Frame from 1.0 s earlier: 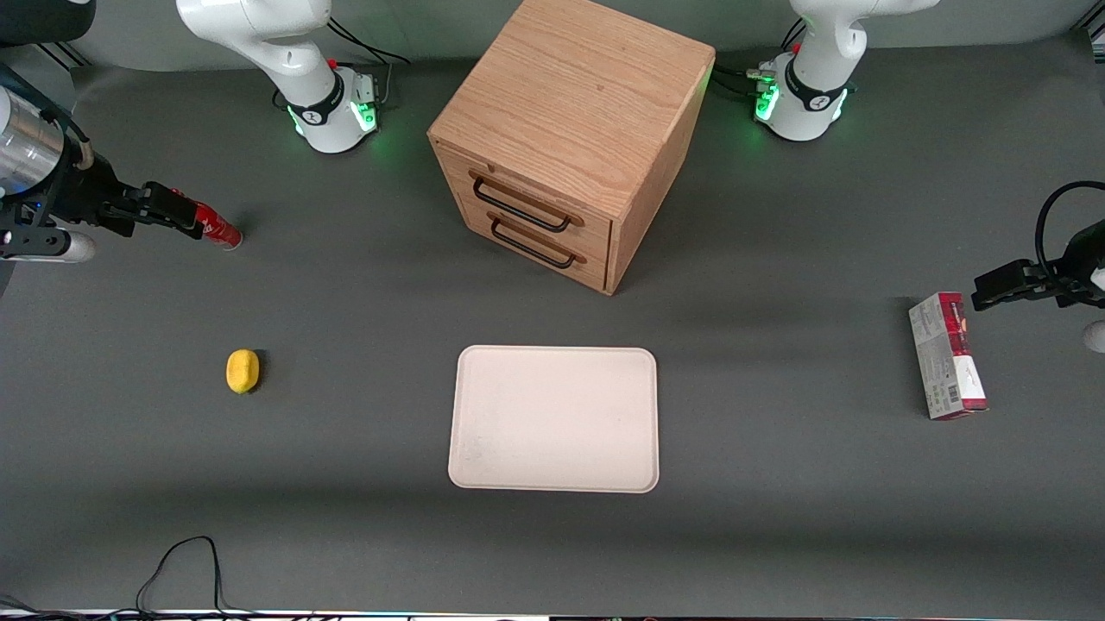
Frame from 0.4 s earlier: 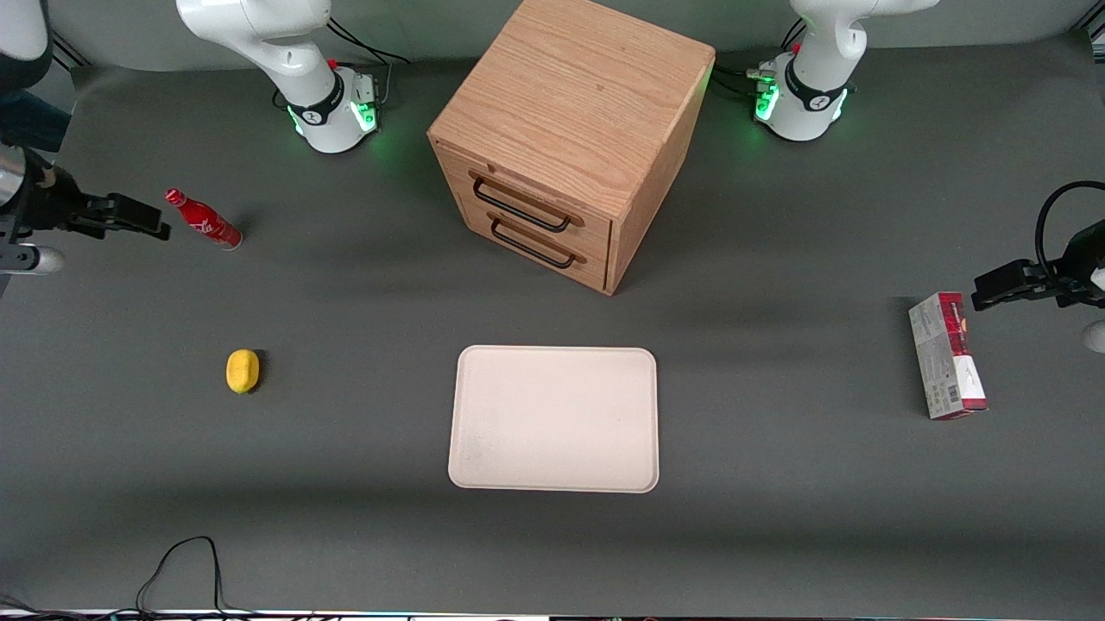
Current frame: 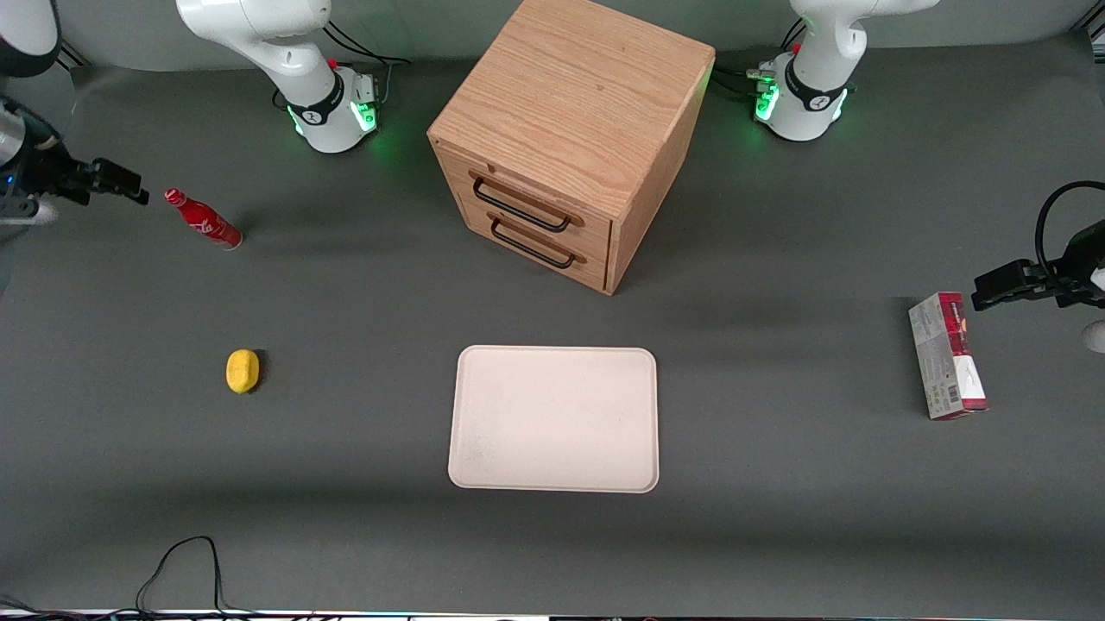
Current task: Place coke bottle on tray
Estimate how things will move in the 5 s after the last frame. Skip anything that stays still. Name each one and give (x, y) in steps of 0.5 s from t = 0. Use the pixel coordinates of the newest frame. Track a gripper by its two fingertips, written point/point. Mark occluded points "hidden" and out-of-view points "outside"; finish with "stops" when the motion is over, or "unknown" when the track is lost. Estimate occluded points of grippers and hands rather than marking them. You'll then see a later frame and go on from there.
red coke bottle: (207, 221) (207, 221) (207, 221) (207, 221) (207, 222) (215, 233) (261, 268) (306, 303) (380, 349) (442, 400) (470, 444)
gripper: (92, 200)/(146, 199) (132, 192)/(174, 190) (159, 200)/(199, 199) (168, 204)/(199, 203) (178, 205)/(192, 205) (170, 213)/(186, 212) (155, 234)/(175, 233) (245, 275)/(267, 273) (344, 323)/(367, 319) (425, 409)/(445, 404) (444, 432)/(462, 427)

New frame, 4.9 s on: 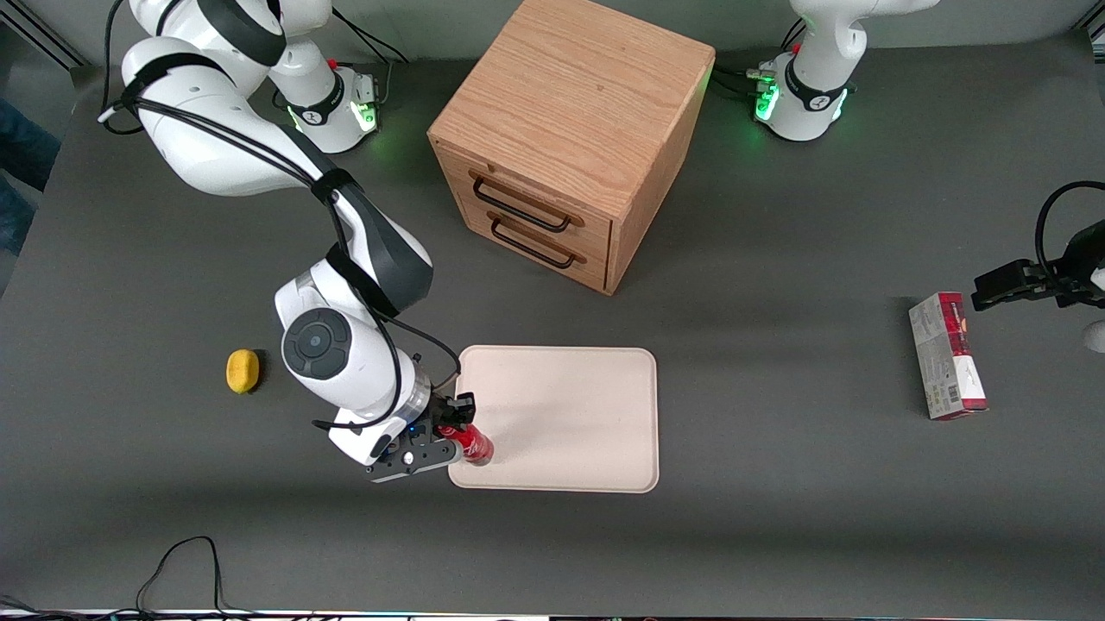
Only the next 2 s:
gripper: (444, 431)/(462, 427) (446, 433)/(464, 429) (436, 443)/(472, 433) (420, 443)/(473, 429) (320, 366)/(380, 360)

